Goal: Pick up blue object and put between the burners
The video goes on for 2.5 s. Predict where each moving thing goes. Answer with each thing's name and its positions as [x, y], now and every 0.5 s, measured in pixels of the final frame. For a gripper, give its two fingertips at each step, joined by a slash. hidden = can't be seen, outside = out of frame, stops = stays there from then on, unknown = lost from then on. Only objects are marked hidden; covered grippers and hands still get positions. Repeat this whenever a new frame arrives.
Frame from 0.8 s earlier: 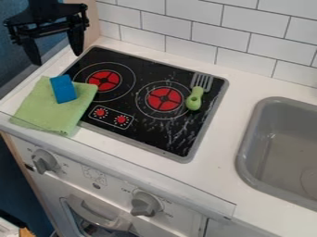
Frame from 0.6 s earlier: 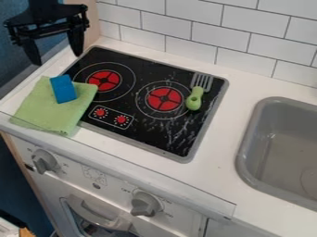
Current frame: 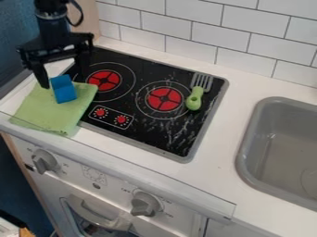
blue block: [63, 89] [67, 87] [86, 79] [105, 71] [124, 63] [130, 75]
robot gripper: [47, 88]/[85, 79] [56, 99]/[92, 91] [74, 90]/[106, 85] [93, 81]/[121, 80] [112, 73]/[136, 74] [119, 84]/[141, 85]

